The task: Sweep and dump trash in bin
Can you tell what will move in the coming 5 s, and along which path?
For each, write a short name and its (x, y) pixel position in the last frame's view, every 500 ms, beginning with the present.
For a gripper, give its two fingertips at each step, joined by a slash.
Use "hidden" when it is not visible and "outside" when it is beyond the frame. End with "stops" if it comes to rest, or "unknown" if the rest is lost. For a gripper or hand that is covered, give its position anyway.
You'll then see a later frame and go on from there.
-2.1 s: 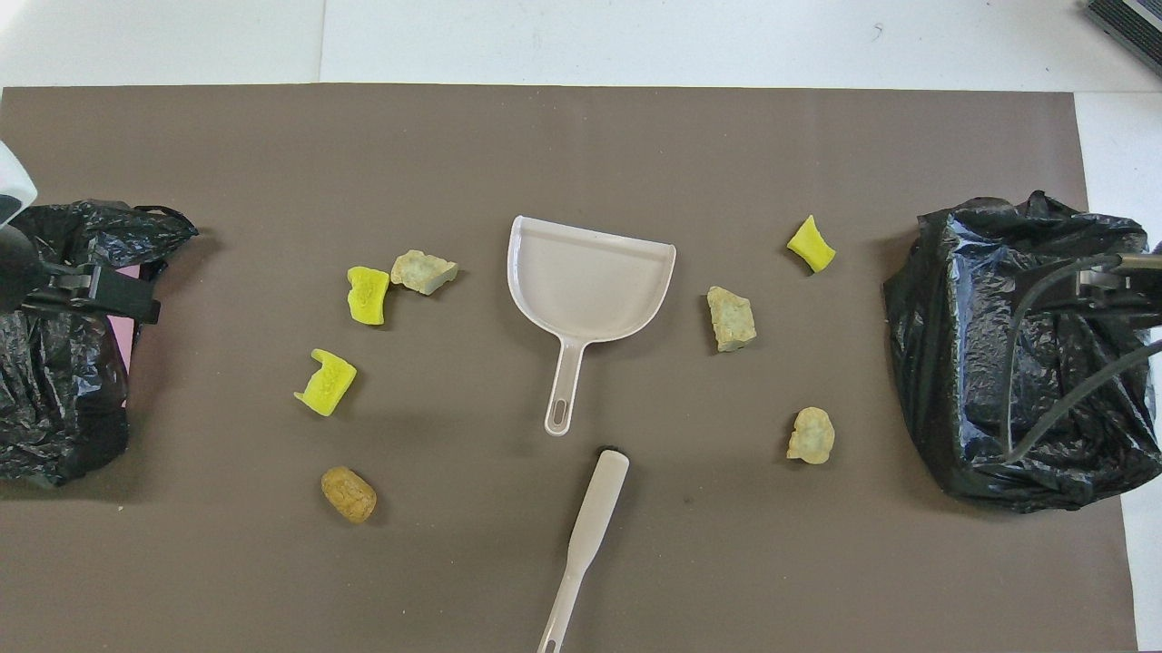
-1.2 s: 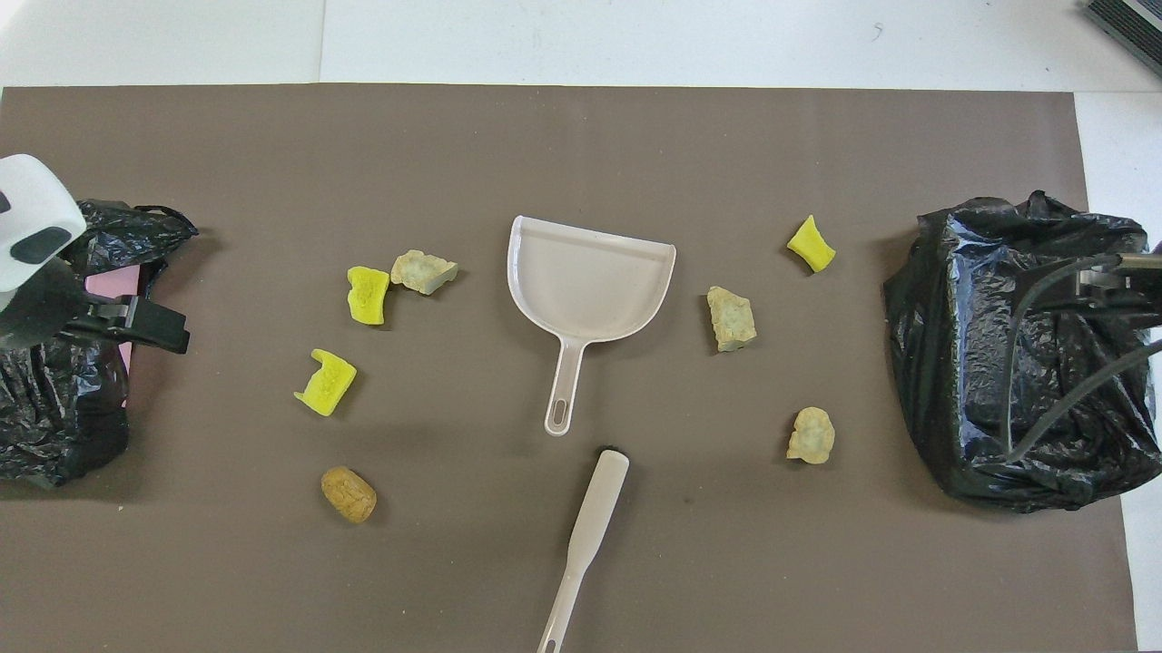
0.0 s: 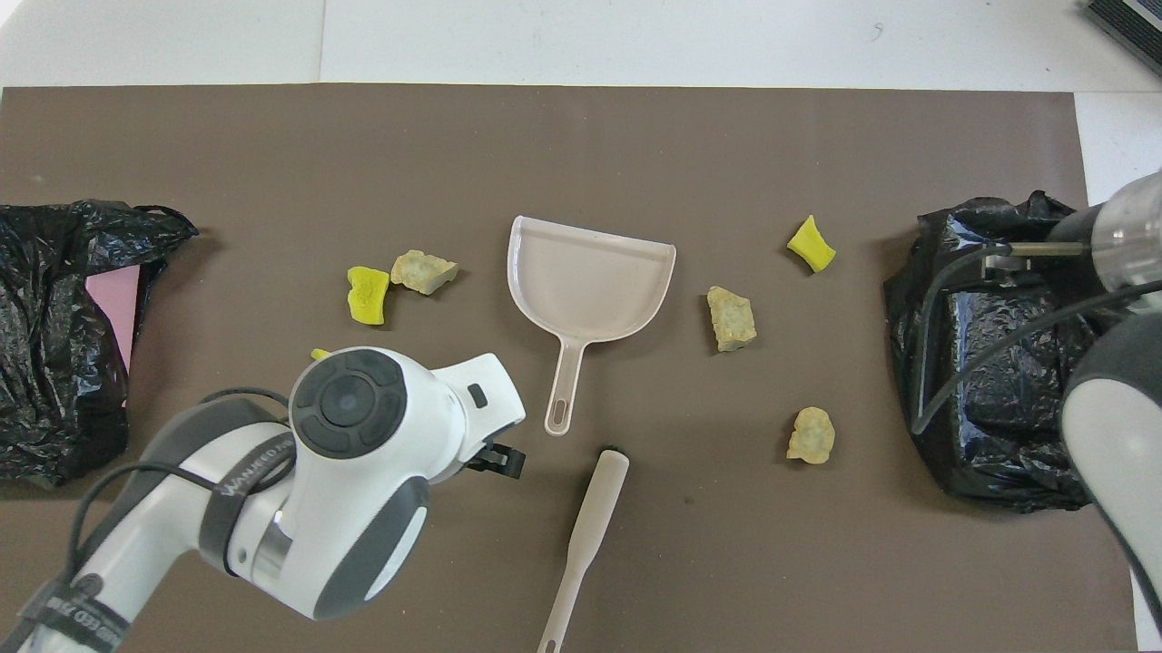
beige dustpan: (586, 299) (586, 299) (586, 299) (586, 299) (586, 299) (586, 298) (590, 286) (605, 268) (605, 294) (636, 314) (641, 329)
beige hand brush: (585, 548) (585, 548) (585, 548) hidden hidden (541, 559) (456, 548) (378, 541) (331, 551) (348, 518) (395, 432)
yellow sponge piece: (367, 294) (367, 294) (367, 294) (367, 294) (367, 294) (367, 294) (367, 294) (367, 294) (367, 294) (367, 294) (375, 255)
notched yellow sponge piece: (327, 381) (327, 381) (327, 381) (327, 381) (327, 381) (327, 381) (327, 381) (327, 381) (327, 381) (327, 381) (355, 311)
brown nugget: hidden (349, 493) (349, 493) (349, 493) (349, 493) (349, 493) (349, 493) (349, 493) (349, 493) (368, 465) (419, 399)
robot's left gripper: (501, 459)/(430, 437) (582, 555)/(516, 523) (603, 608)/(540, 573) (593, 608)/(535, 576) (570, 594)/(553, 586) (533, 612)/(516, 603) (453, 596)/(434, 592) (392, 581)/(371, 584) (354, 579)/(333, 590) (377, 550)/(359, 561) (422, 456)/(406, 466)
robot's right gripper: (1036, 289)/(935, 283) (839, 307)/(753, 296) (682, 332)/(607, 318) (603, 364)/(538, 352) (597, 362)/(550, 354) (581, 349)/(554, 344) (589, 339)/(565, 335) (643, 306)/(619, 313) (658, 309)/(642, 328) (693, 295)/(692, 319) (697, 299)/(701, 323)

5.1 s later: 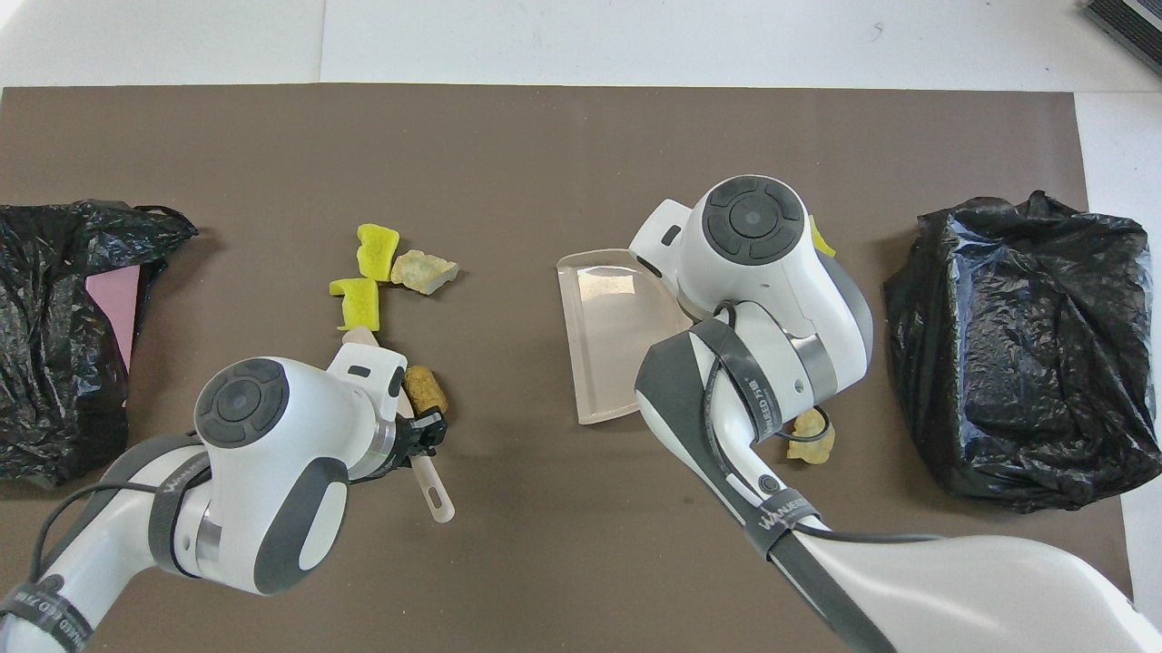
beige dustpan: (641, 330) (636, 335) (630, 349) (630, 362) stops
beige hand brush: (399, 423) (385, 385) (326, 352) (267, 321) (240, 282) (272, 254) (341, 276) (415, 322) (501, 368) (526, 392) (466, 459)
yellow sponge piece: (376, 250) (370, 229) (362, 221) (360, 219) (360, 219) (374, 217) (422, 233) (486, 289) (575, 318) (614, 328) (614, 328)
notched yellow sponge piece: (358, 303) (345, 274) (319, 247) (311, 242) (314, 250) (334, 255) (385, 281) (434, 327) (514, 375) (532, 396) (527, 397)
pale crumpled chunk: (423, 272) (423, 272) (423, 272) (423, 272) (423, 272) (423, 272) (435, 288) (465, 332) (543, 375) (583, 394) (577, 394)
brown nugget: (425, 392) (438, 377) (438, 377) (438, 377) (438, 377) (438, 377) (440, 382) (445, 395) (480, 430) (481, 432) hidden
robot's left gripper: (426, 448)/(410, 458) (424, 413)/(406, 421) (338, 384)/(320, 390) (274, 361)/(255, 364) (245, 323)/(226, 324) (262, 293)/(245, 290) (337, 316)/(321, 310) (403, 359)/(387, 351) (506, 412)/(490, 406) (533, 417)/(515, 416) (487, 478)/(468, 486)
robot's right gripper: (696, 299)/(700, 324) (695, 306)/(698, 330) (692, 334)/(691, 358) (699, 351)/(699, 375) stops

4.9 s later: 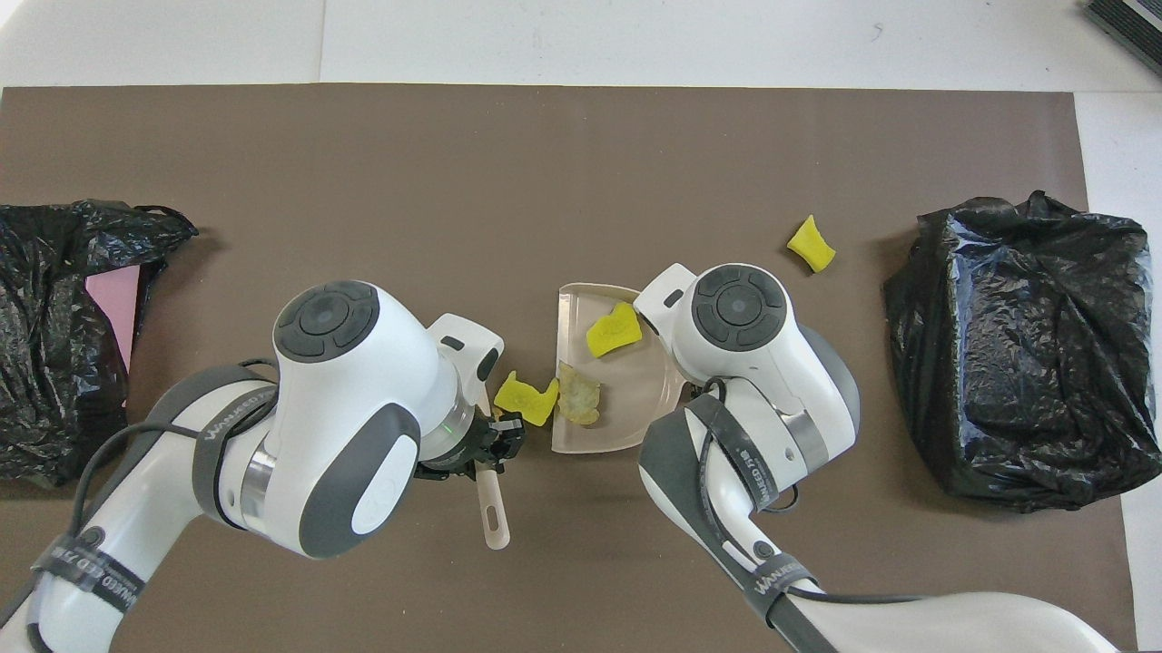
beige dustpan: (628, 368) (628, 370) (626, 374) (626, 374) (627, 373) (648, 365) (754, 343) (941, 346) (1065, 342) (1137, 357) (1139, 354)
beige hand brush: (479, 443) (439, 498) (491, 474) (559, 460) (539, 446) (502, 458) (536, 507) (561, 527) stops
yellow sponge piece: (614, 328) (612, 330) (615, 337) (633, 340) (637, 342) (657, 331) (764, 304) (947, 303) (1072, 300) (1136, 314) (1127, 309)
notched yellow sponge piece: (527, 397) (528, 397) (552, 387) (617, 359) (626, 363) (646, 356) (750, 334) (935, 335) (1057, 333) (1120, 350) (1106, 343)
pale crumpled chunk: (577, 394) (578, 396) (594, 405) (630, 412) (634, 414) (653, 407) (758, 388) (947, 393) (1068, 389) (1134, 406) (1118, 399)
brown nugget: hidden (481, 430) (517, 416) (587, 395) (596, 397) (613, 390) (714, 370) (898, 376) (1016, 373) (1081, 388) (1062, 382)
robot's left gripper: (497, 462)/(477, 468) (455, 523)/(438, 534) (512, 495)/(495, 503) (584, 497)/(566, 497) (551, 478)/(533, 478) (521, 498)/(501, 501) (559, 544)/(539, 547) (576, 542)/(544, 548) (539, 438)/(469, 456) (437, 375)/(364, 390) (387, 331)/(303, 343)
robot's right gripper: (696, 355)/(697, 378) (695, 354)/(696, 377) (693, 353)/(696, 377) (693, 353)/(696, 377) (693, 353)/(696, 377) (703, 345)/(705, 369) (822, 322)/(824, 349) (1045, 322)/(1049, 351) outside outside outside

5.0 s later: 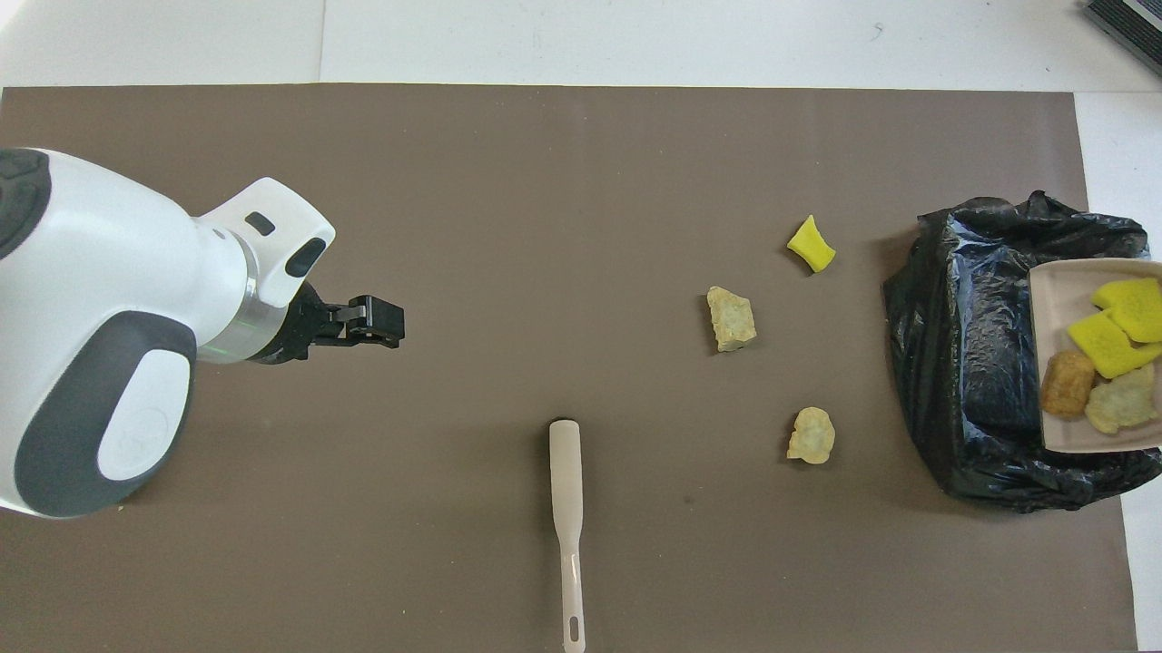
beige dustpan: (1140, 354) (1126, 353) (1156, 348) (1132, 319) (1029, 253) (838, 220) (673, 230) (589, 256) (559, 266) stops
yellow sponge piece: (1131, 308) (1057, 311) (1033, 308) (1051, 318) (1057, 321) hidden (1049, 317) stops
notched yellow sponge piece: (1111, 343) (1031, 349) (1027, 362) (1035, 365) (1035, 365) hidden (1035, 365) stops
pale crumpled chunk: (1124, 399) (1029, 409) (1040, 426) (1049, 441) hidden hidden (1049, 441) stops
brown nugget: (1068, 383) (984, 377) (982, 377) (982, 377) (982, 377) hidden (982, 377) stops
robot's left gripper: (389, 334)/(306, 345) (246, 304)/(160, 310) (150, 306)/(57, 303) (134, 322)/(34, 313) (138, 328)/(38, 319) (150, 337)/(51, 326) (147, 337)/(48, 326) stops
robot's right gripper: outside outside outside outside (1159, 228)/(1152, 264) (922, 238)/(901, 264) (726, 277)/(699, 287) (605, 313)/(579, 316) (575, 320)/(550, 322) stops

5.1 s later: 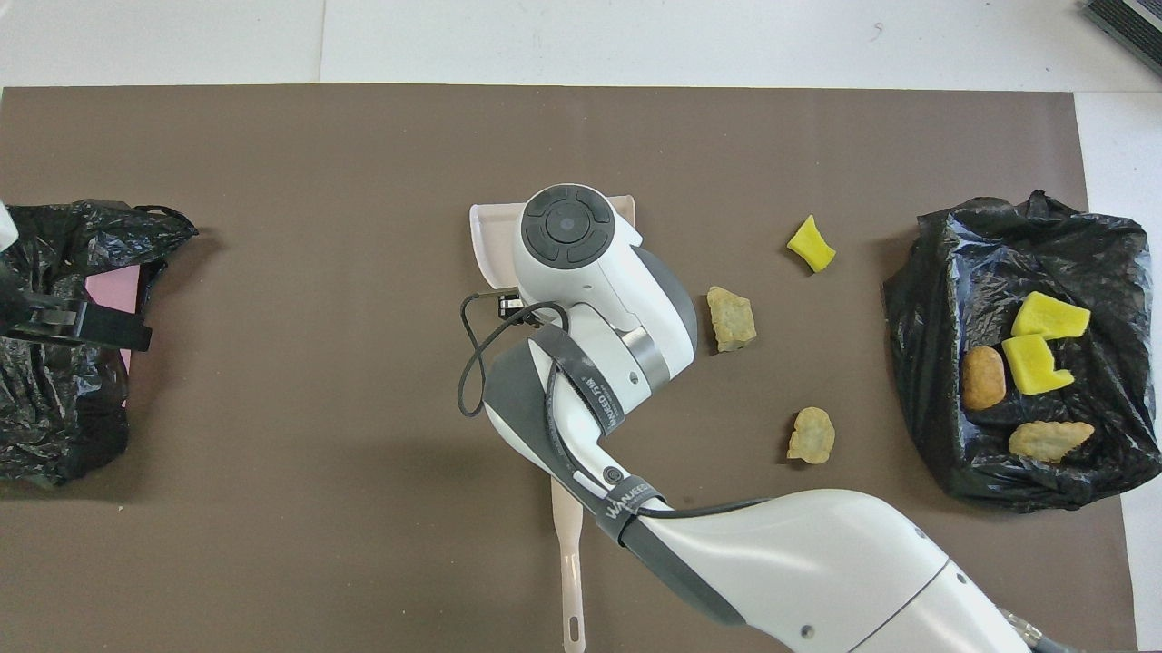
beige dustpan: (554, 270) (554, 270) (554, 270) (554, 270) (554, 270) (554, 270) (554, 271) (553, 266) (535, 250) (490, 248) (485, 278)
beige hand brush: (568, 531) (568, 531) hidden (568, 531) (567, 531) (567, 532) (600, 532) (716, 521) (815, 511) (841, 515) (806, 472)
pale rounded chunk: (812, 435) (812, 435) (812, 435) (812, 435) (812, 435) (812, 435) (812, 435) (812, 435) (812, 435) (812, 435) (783, 404)
robot's left gripper: (139, 336)/(39, 327) (133, 344)/(31, 333) (169, 345)/(71, 332) (324, 316)/(236, 305) (453, 312)/(373, 311) (560, 333)/(489, 334) (586, 344)/(518, 344) (564, 344)/(542, 344) (534, 321)/(512, 319) (440, 331)/(420, 318) (412, 333)/(396, 316)
robot's right gripper: (578, 316)/(538, 319) (587, 361)/(537, 362) (591, 517)/(539, 522) (599, 583)/(550, 589) (598, 582)/(554, 587) (581, 590)/(562, 593) (600, 599)/(580, 599) (719, 598)/(696, 594) (818, 572)/(796, 563) (835, 592)/(814, 582) (797, 537)/(778, 530)

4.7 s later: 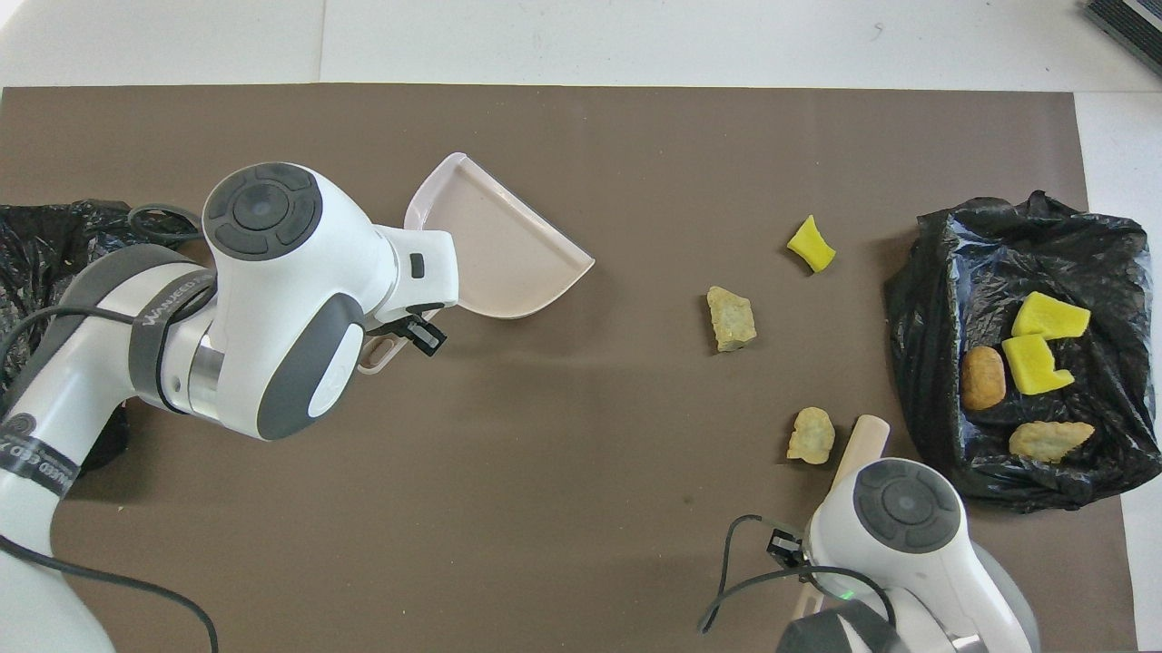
beige dustpan: (476, 258) (490, 290) (535, 335) (570, 370) (576, 373) (576, 372) (574, 371) (573, 370) (570, 373) (570, 379) (562, 373)
beige hand brush: (837, 513) (787, 447) (764, 396) (721, 376) (657, 408) (738, 337) (842, 287) (862, 275) (798, 302) (699, 356) (642, 387)
pale angular chunk: (730, 319) (730, 319) (721, 311) (684, 318) (597, 357) (598, 358) (597, 357) (593, 355) (587, 361) (581, 373) (562, 371)
pale rounded chunk: (812, 435) (765, 385) (736, 372) (686, 378) (600, 421) (596, 417) (596, 416) (596, 415) (595, 419) (594, 425) (585, 418)
robot's left gripper: (420, 329)/(401, 314) (407, 343)/(394, 323) (442, 379)/(434, 357) (491, 400)/(486, 378) (495, 404)/(490, 382) (492, 397)/(487, 375) (493, 397)/(487, 376) (492, 399)/(486, 378) (493, 418)/(484, 397) stops
robot's right gripper: (825, 581)/(805, 571) (779, 505)/(760, 499) (782, 411)/(763, 410) (732, 424)/(714, 425) (659, 485)/(640, 487) (758, 400)/(738, 404) (880, 338)/(860, 343) (895, 326)/(876, 331) (812, 356)/(794, 363) (721, 427)/(703, 434) (689, 467)/(671, 473)

